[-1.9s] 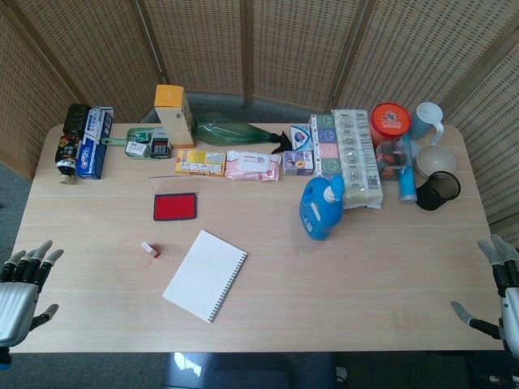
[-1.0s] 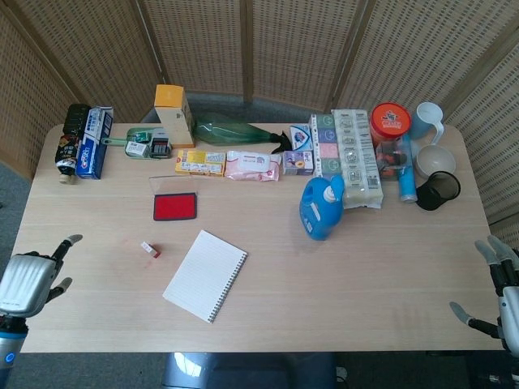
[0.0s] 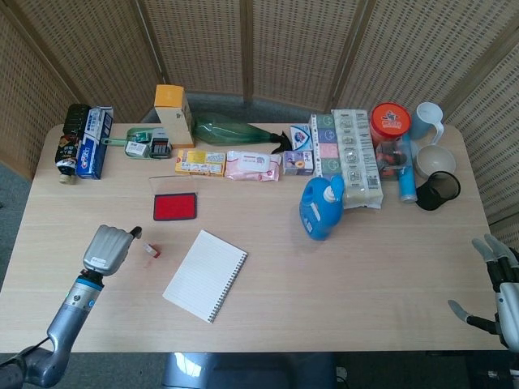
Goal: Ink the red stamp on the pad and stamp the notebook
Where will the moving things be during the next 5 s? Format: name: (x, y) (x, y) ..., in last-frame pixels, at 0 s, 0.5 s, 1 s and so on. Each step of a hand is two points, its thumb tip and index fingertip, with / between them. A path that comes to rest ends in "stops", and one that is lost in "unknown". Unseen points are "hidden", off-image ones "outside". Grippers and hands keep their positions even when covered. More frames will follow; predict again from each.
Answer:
small red and white stamp: (151, 250) (151, 250) (151, 250) (152, 249) (155, 244) (156, 233) hidden hidden hidden hidden hidden
left robot hand: (124, 253)/(139, 236) (138, 253)/(150, 238) (144, 253)/(154, 239) (148, 252)/(155, 240) (149, 248)/(153, 237) (150, 238)/(152, 228) (154, 215)/(155, 205) (163, 206)/(163, 197) (170, 208)/(170, 200) (173, 208)/(173, 199) (178, 209)/(177, 200)
right robot hand: (449, 301)/(473, 239) (450, 300)/(474, 238) (450, 300)/(475, 238) (452, 300)/(476, 238) (453, 299)/(477, 237) (453, 298)/(478, 237) (453, 293)/(479, 233) (455, 289)/(482, 229) stops

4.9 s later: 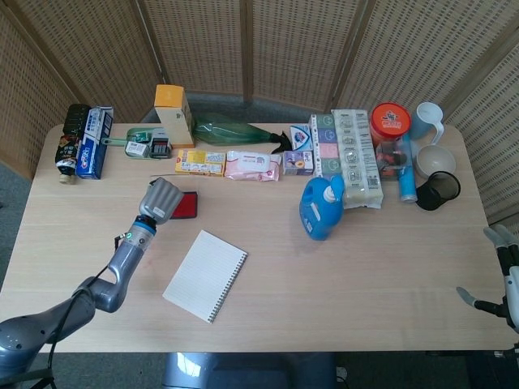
left robot hand: (172, 205)/(171, 196) (201, 227)/(200, 217) (232, 255)/(229, 246) (234, 257)/(231, 248) (238, 261)/(234, 252) (238, 262)/(235, 253) (236, 259)/(233, 250) (211, 236)/(208, 226) (168, 243)/(167, 233) (153, 249)/(151, 240) (152, 252)/(150, 243)
right robot hand: (457, 288)/(484, 229) (455, 289)/(482, 229) (457, 289)/(483, 229) (457, 289)/(483, 229) (458, 289)/(485, 229) (458, 289)/(485, 229) (456, 290)/(483, 230) (453, 292)/(478, 231) (448, 294)/(472, 234) stops

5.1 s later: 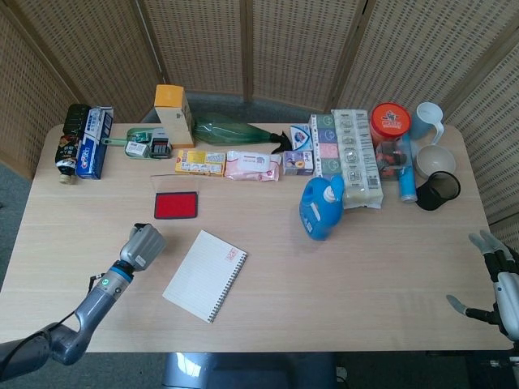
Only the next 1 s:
left robot hand: (152, 253)/(151, 243) (154, 255)/(155, 243) (143, 247)/(150, 229)

